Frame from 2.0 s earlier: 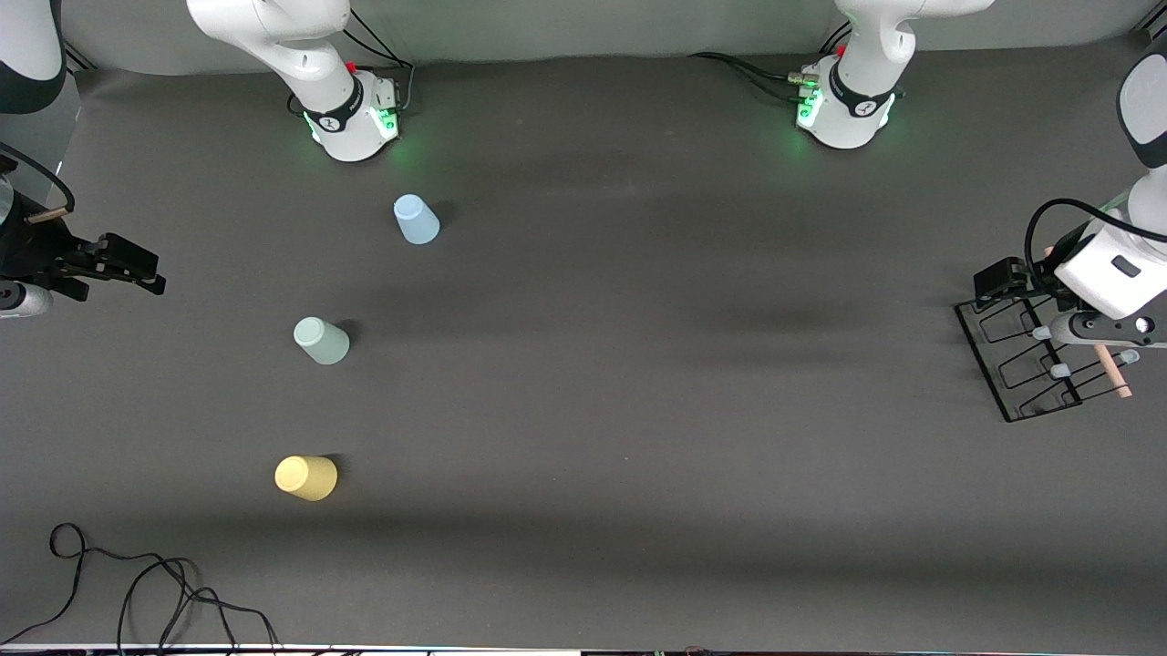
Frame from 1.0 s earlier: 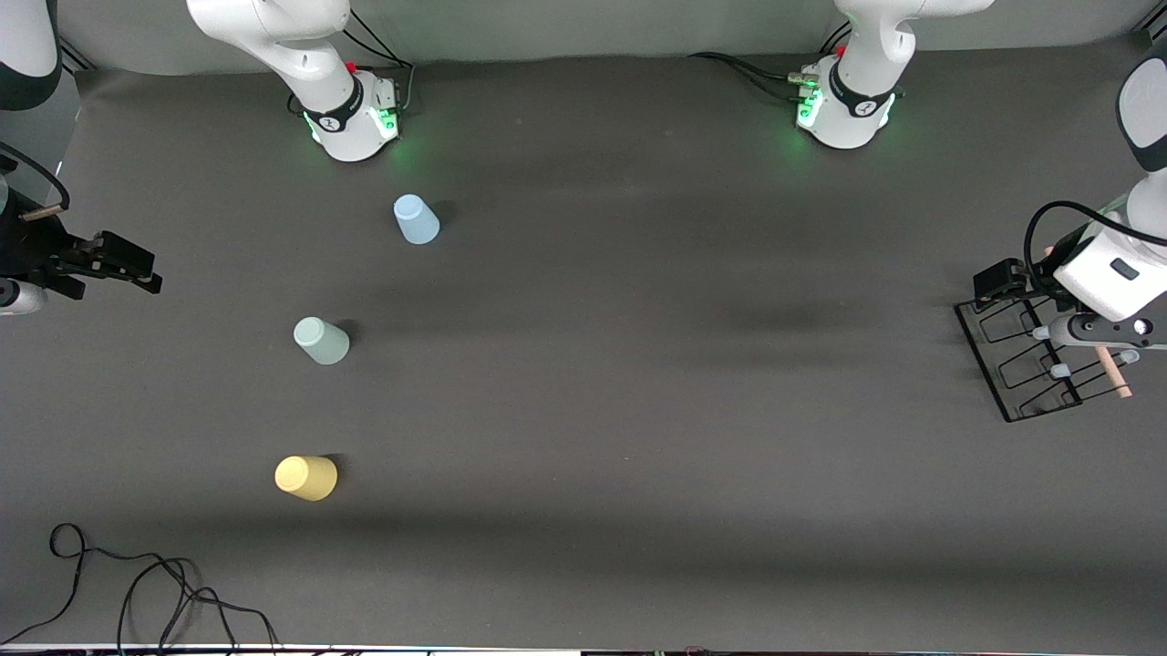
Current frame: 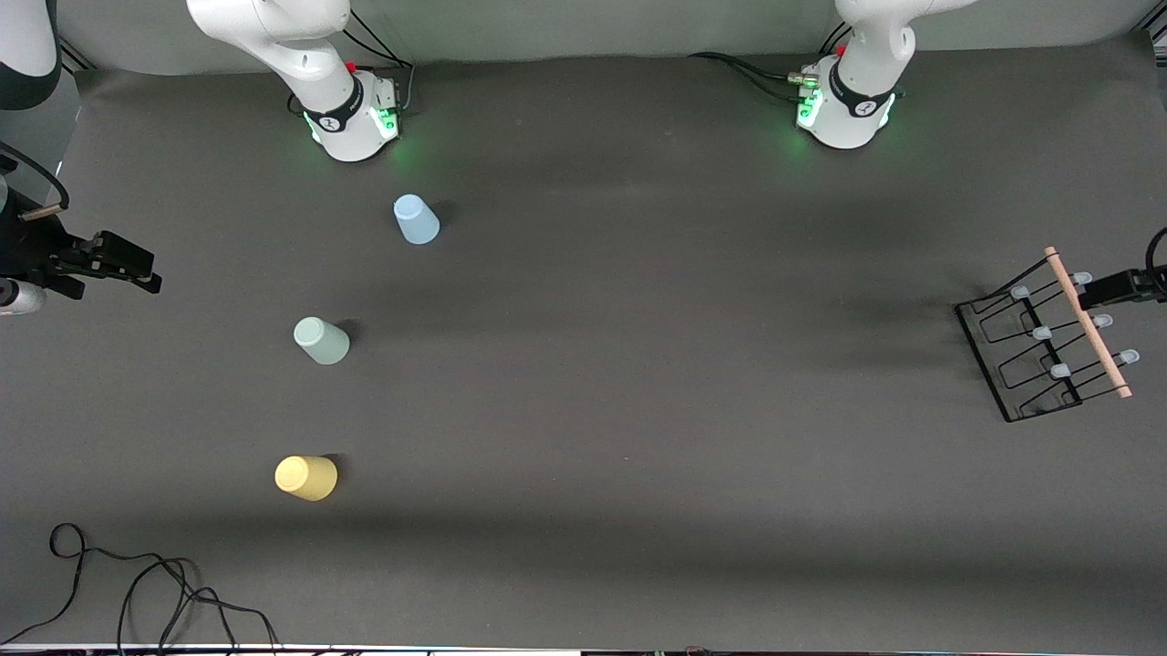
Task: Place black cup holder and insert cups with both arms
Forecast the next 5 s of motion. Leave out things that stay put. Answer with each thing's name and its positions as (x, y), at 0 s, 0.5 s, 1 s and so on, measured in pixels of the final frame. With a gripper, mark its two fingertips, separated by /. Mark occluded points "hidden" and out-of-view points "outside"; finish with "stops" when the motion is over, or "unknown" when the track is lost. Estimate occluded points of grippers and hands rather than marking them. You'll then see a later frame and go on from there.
black wire cup holder with wooden handle: (1047, 341) (1044, 341) (1041, 341) (1030, 342) (976, 350) (890, 358) (744, 365) (617, 359) (570, 324) (549, 319) (549, 319)
robot's left gripper: (1083, 303)/(1155, 296) (1062, 341)/(1123, 331) (1059, 340)/(1113, 329) (1071, 338)/(1082, 336) (1055, 339)/(1066, 339) (920, 344)/(931, 345) (734, 342)/(745, 342) (606, 334)/(616, 334) (557, 300)/(566, 300) (534, 305)/(549, 306) (552, 323)/(610, 320)

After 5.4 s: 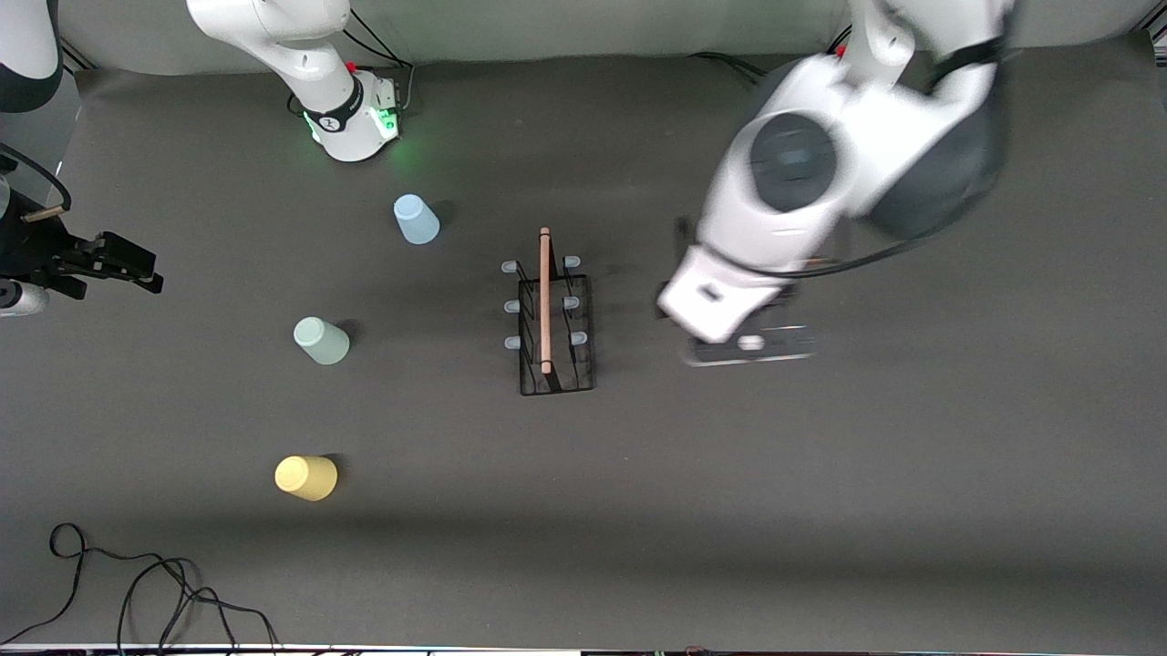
pale green cup: (321, 341) (321, 341) (321, 341) (321, 341) (321, 341) (308, 337) (272, 321) (256, 266) (373, 234) (475, 238) (499, 264)
robot's left gripper: (679, 318)/(747, 312) (910, 299)/(987, 294) (957, 291)/(1031, 285) (951, 275)/(1024, 268) (955, 281)/(1030, 283) (990, 298)/(1068, 302) stops
robot's right gripper: (87, 292)/(158, 287) (118, 254)/(183, 247) (198, 301)/(254, 295) (266, 338)/(315, 334) (289, 343)/(335, 339) (299, 334)/(331, 331) (240, 321)/(277, 318) (199, 251)/(242, 256) (358, 209)/(392, 233) (457, 220)/(483, 247) (482, 246)/(505, 272)

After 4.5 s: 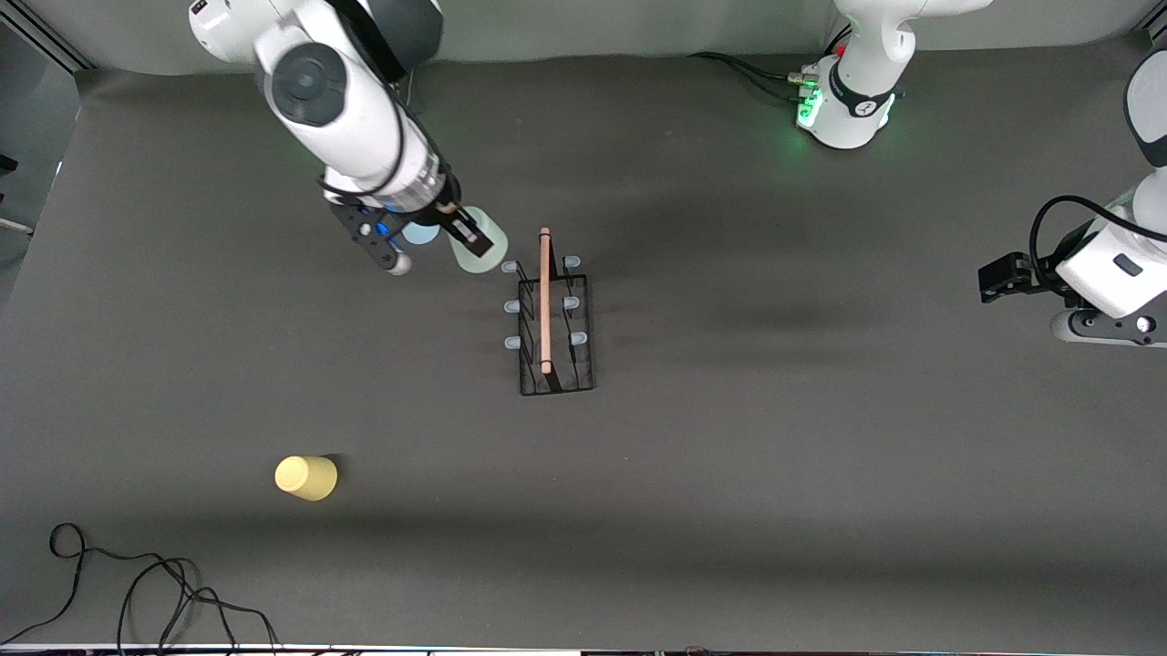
pale green cup: (476, 239) (500, 264) (518, 281) stops
yellow cup: (306, 477) (306, 477) (306, 477) (306, 477) (306, 477) (306, 477) (306, 477) (306, 477) (308, 477) (332, 439) (367, 382)
robot's right gripper: (458, 220)/(484, 248) (482, 247)/(506, 273) (500, 261)/(522, 286) (494, 254)/(526, 291) (414, 248)/(459, 285) (240, 339)/(300, 347) (199, 437)/(258, 432) (251, 471)/(304, 467) (272, 475)/(320, 472) (276, 470)/(310, 467) (219, 386)/(261, 385)

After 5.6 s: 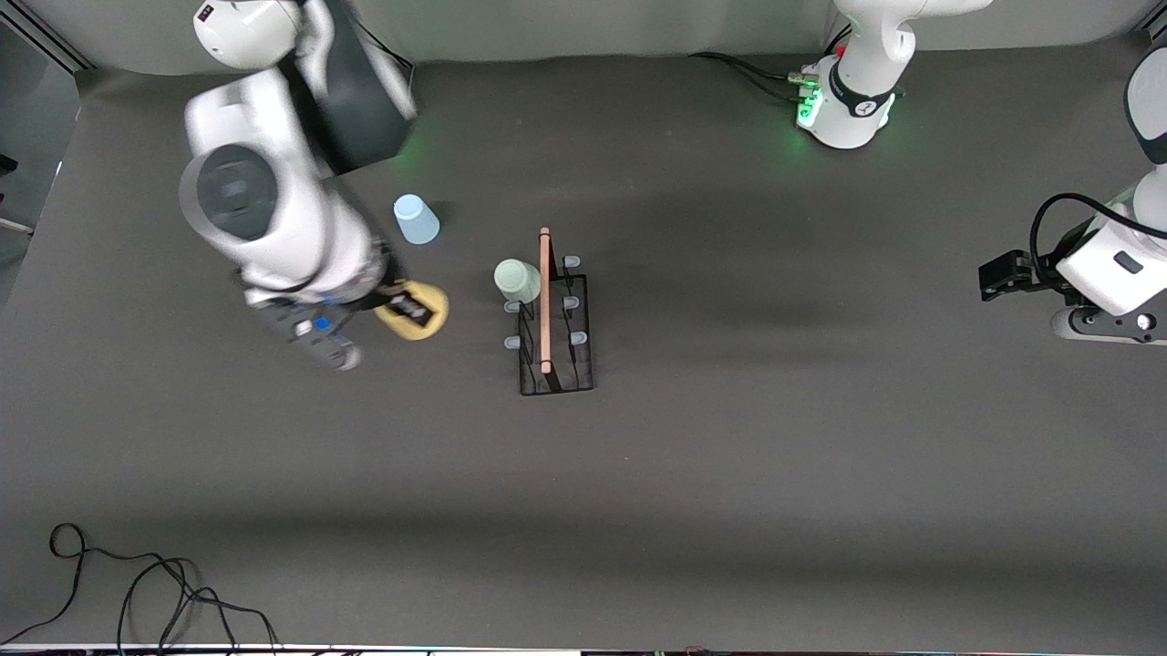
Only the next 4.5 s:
yellow cup: (412, 310) (448, 323) (484, 337) (518, 350) stops
robot's right gripper: (383, 292)/(418, 315) (469, 293)/(497, 320) (486, 322)/(512, 348) (504, 330)/(529, 355) (493, 326)/(528, 364) (450, 274)/(495, 314) (331, 257)/(393, 279) (194, 264)/(261, 269) (90, 280)/(160, 276) (89, 282)/(160, 277)

